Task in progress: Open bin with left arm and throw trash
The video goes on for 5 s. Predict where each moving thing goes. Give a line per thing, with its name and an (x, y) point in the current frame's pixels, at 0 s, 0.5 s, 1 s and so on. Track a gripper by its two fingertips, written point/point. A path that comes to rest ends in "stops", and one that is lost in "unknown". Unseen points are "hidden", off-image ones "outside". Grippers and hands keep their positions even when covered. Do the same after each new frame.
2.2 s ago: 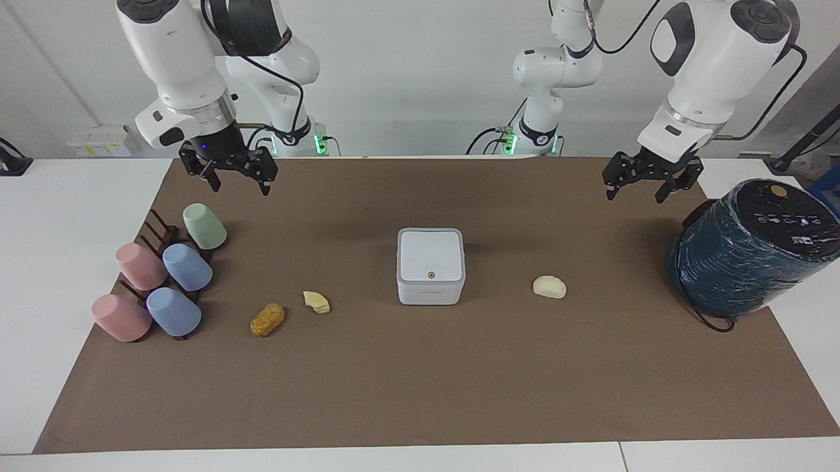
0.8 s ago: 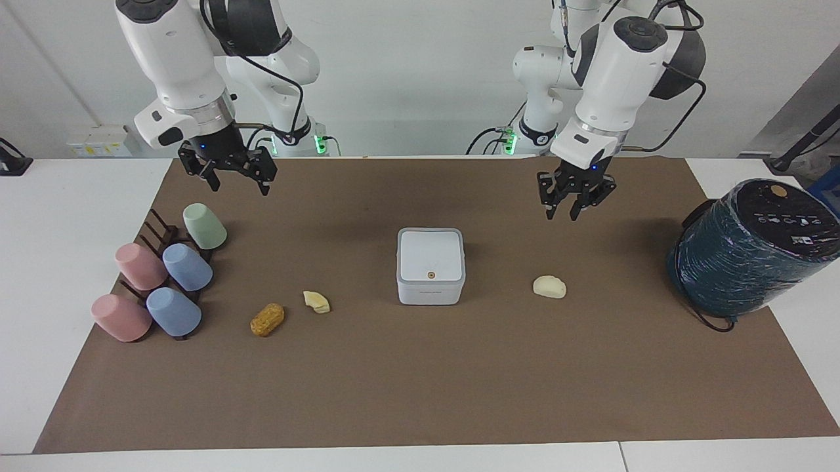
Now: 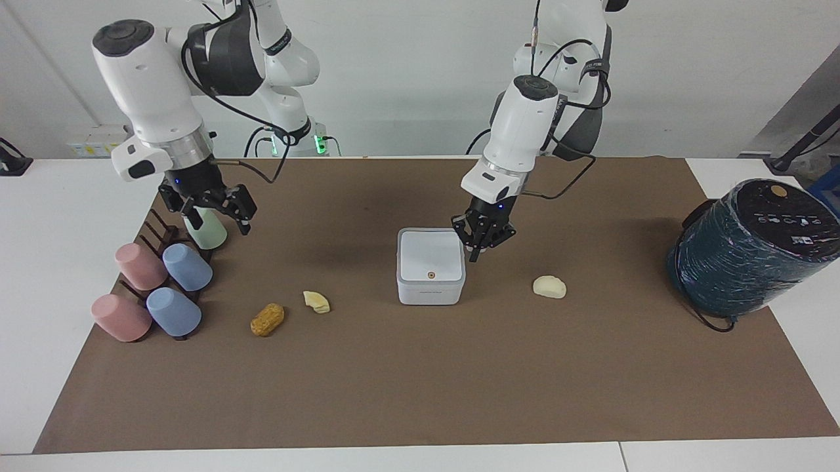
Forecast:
white bin lid: (430, 254) (430, 254) (430, 254) (430, 250) (430, 232) (430, 224) stops
brown food nugget: (268, 319) (268, 319) (268, 319) (268, 316) (269, 299) (297, 290) (355, 275) (404, 261) (428, 262) (432, 272) (433, 273)
robot's left gripper: (470, 260)/(471, 260) (430, 258)/(430, 258) (430, 263)/(430, 263) (429, 264)/(430, 264) (479, 265)/(480, 265) (522, 281)/(534, 281) (536, 292)/(574, 294) (541, 300)/(577, 302) (538, 293)/(570, 296) (548, 296)/(558, 297) (544, 290)/(552, 291)
robot's right gripper: (201, 227)/(245, 232) (226, 298)/(265, 304) (256, 319)/(290, 325) (263, 323)/(287, 323) (264, 294)/(280, 294) (291, 290)/(308, 288) (348, 274)/(365, 272) (400, 259)/(417, 256) (419, 260)/(437, 256) (409, 259)/(441, 253) (360, 278)/(401, 276)

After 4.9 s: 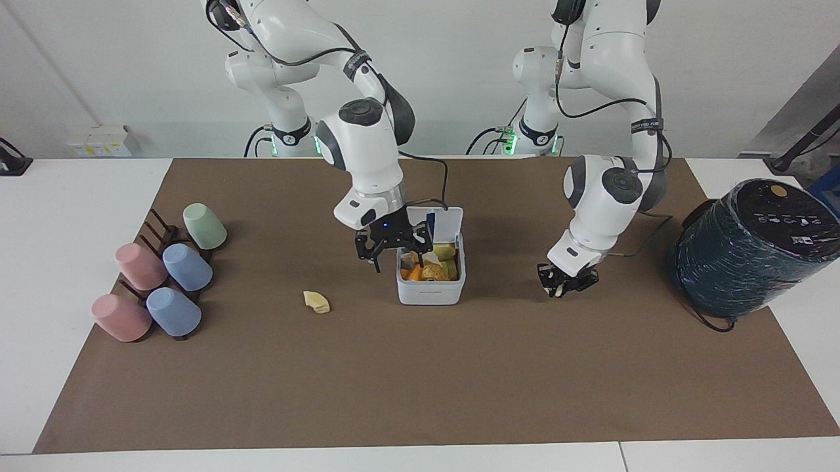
pale yellow food scrap: (316, 302) (316, 302) (316, 302) (318, 302) (323, 305) (363, 285) (401, 269) (425, 260) (421, 259) (414, 257) (409, 256)
cream dumpling: (556, 286) (556, 286) (444, 251) stops
robot's left gripper: (550, 293)/(558, 294) (477, 268)/(484, 268) (437, 250)/(444, 250) (428, 249)/(466, 249) (511, 242)/(550, 240) (648, 212)/(689, 217) (645, 197)/(687, 202) (630, 199)/(678, 202) (639, 199)/(689, 200) stops
robot's right gripper: (369, 275)/(409, 272) (324, 298)/(364, 294) (305, 305)/(342, 295) (303, 305)/(326, 296) (315, 304)/(319, 303) (352, 284)/(355, 283) (397, 266)/(401, 266) (424, 256)/(428, 256) (420, 255)/(425, 255) (407, 253)/(436, 253) (405, 251)/(439, 252)

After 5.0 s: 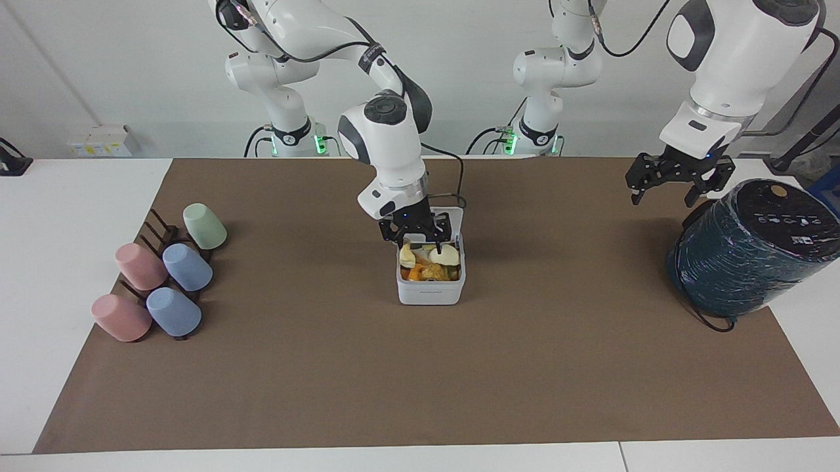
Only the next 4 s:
robot's left gripper: (638, 202)/(689, 204) (639, 203)/(690, 205) (639, 205)/(690, 206) (640, 205)/(690, 207) (639, 206)/(690, 208) (638, 206)/(689, 208) (634, 206)/(685, 208) (621, 204)/(670, 207) (624, 203)/(672, 206)
robot's right gripper: (405, 251)/(439, 252) (409, 247)/(447, 247) (409, 247)/(447, 247) (403, 250)/(442, 250) (335, 266)/(375, 267) (278, 231)/(321, 233) (254, 222)/(298, 224) (221, 217)/(268, 220) (208, 200)/(255, 204)

